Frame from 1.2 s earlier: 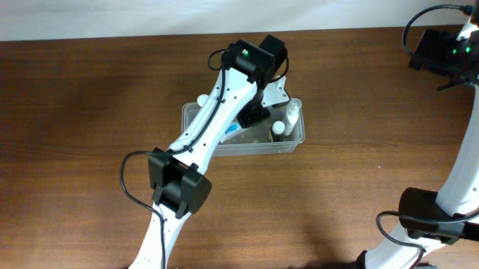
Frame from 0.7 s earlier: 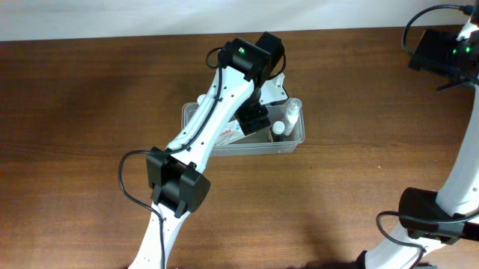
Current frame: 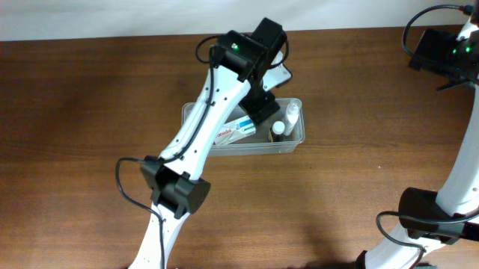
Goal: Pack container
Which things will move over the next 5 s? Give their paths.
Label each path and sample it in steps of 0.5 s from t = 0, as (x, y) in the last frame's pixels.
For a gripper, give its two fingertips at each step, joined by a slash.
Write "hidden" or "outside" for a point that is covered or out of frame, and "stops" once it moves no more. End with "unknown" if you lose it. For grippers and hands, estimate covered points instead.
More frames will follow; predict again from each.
left gripper: (231, 94)/(256, 124) (210, 87)/(250, 114) (181, 84)/(237, 105) (155, 109)/(208, 127) (139, 135)/(188, 151) (141, 154)/(186, 167) (134, 161)/(179, 170) (126, 165)/(171, 171) (118, 170)/(163, 172) stops
right gripper: (437, 90)/(428, 64) (437, 90)/(428, 64) (437, 90)/(428, 64) (437, 90)/(428, 64) (437, 90)/(428, 64) (437, 90)/(428, 64) (437, 90)/(428, 64) (437, 90)/(428, 64) (437, 90)/(428, 64) (441, 93)/(432, 67) (445, 98)/(437, 70)

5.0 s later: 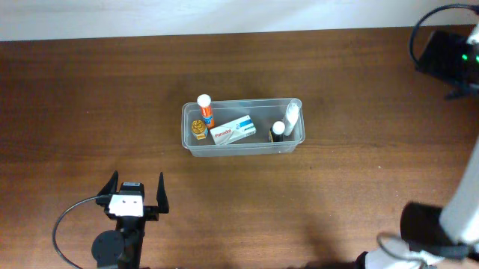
right gripper: (445, 98)/(437, 70) (414, 115)/(430, 97) (383, 133)/(424, 125) (358, 147)/(409, 144) (344, 156)/(392, 154) (342, 159)/(388, 158) stops

